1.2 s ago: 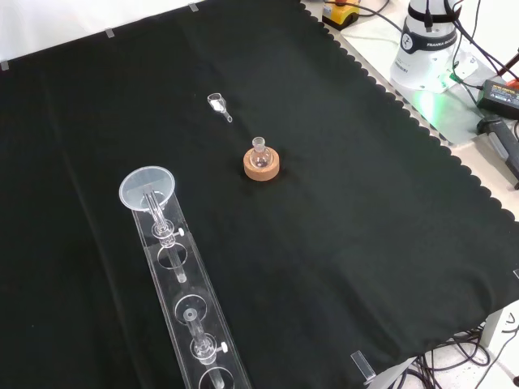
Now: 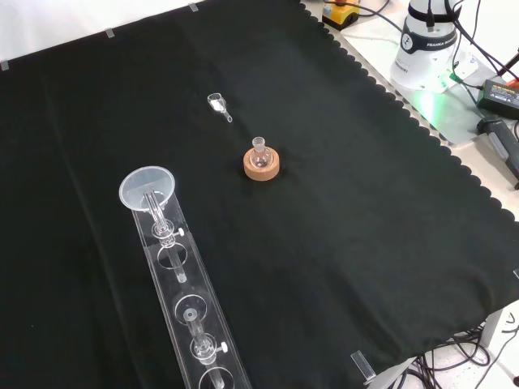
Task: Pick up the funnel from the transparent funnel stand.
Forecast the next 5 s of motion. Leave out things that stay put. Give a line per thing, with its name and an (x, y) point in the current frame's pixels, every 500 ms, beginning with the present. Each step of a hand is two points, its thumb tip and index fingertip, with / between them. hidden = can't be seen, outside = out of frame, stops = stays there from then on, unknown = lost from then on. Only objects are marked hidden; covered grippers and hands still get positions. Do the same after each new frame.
white five-fingered robot hand: outside outside outside outside (213, 127)/(119, 115) (194, 156)/(105, 151) (185, 174)/(100, 172) (186, 193)/(102, 193) (182, 200)/(99, 199) (180, 207)/(98, 205) (181, 211)/(100, 211)

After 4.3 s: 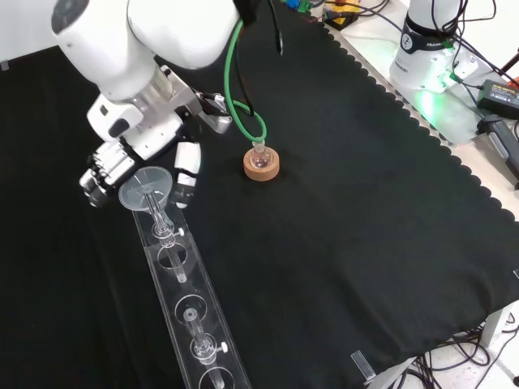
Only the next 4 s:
translucent plastic funnel: (148, 194) (147, 195) (147, 195) (147, 197) (160, 194) (173, 188) (178, 157) (175, 91) (209, 26)
transparent acrylic funnel stand: (189, 299) (189, 299) (189, 299) (191, 300) (197, 300) (202, 297) (205, 292) stops
glass dropping funnel with white stopcock: (165, 235) (165, 235) (165, 235) (168, 236) (179, 235) (186, 231) (191, 226) stops
glass dropping funnel with white stopcock: (205, 350) (205, 350) (205, 350) (207, 352) (211, 354) (213, 350) (213, 344) stops
white five-fingered robot hand: (180, 205)/(97, 203) (181, 209)/(100, 209) (182, 214)/(102, 214) (184, 218)/(105, 214) (187, 218)/(122, 211) (194, 213)/(133, 198) (199, 183)/(135, 163) (195, 120)/(126, 90) (232, 42)/(165, 25)

